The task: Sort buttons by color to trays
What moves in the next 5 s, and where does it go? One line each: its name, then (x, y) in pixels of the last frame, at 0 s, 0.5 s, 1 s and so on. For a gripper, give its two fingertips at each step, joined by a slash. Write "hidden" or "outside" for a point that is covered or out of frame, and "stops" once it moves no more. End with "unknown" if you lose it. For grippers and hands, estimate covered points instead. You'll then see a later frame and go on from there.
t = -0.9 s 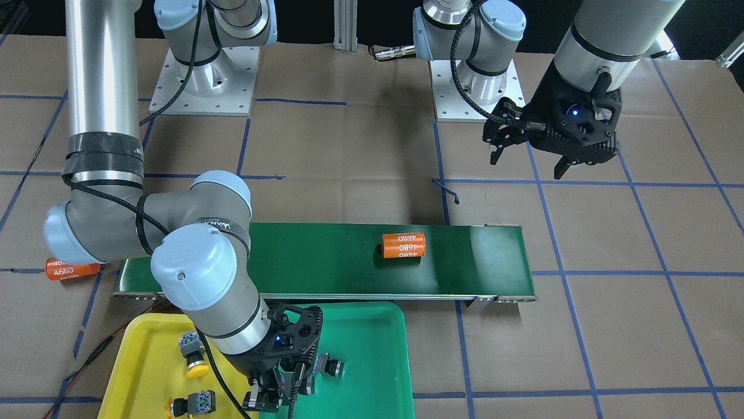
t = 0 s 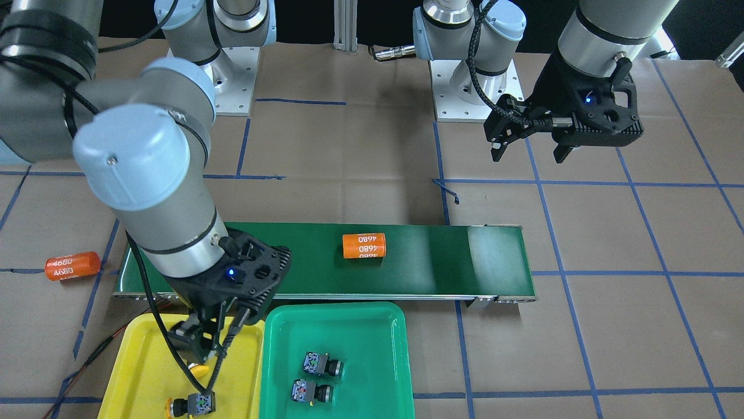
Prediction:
orange cylinder marked 4680: (364, 246) (340, 251) (316, 254) (292, 251) (268, 248) (244, 247) (220, 247) (196, 246) (172, 245) (146, 244) (118, 244)
robot's right gripper: (253, 297)/(219, 352) (194, 200)/(135, 233) (183, 140)/(117, 153) (186, 131)/(125, 120) (182, 165)/(123, 153) (186, 166)/(127, 154) (188, 161)/(129, 149) (198, 157)/(139, 148) stops

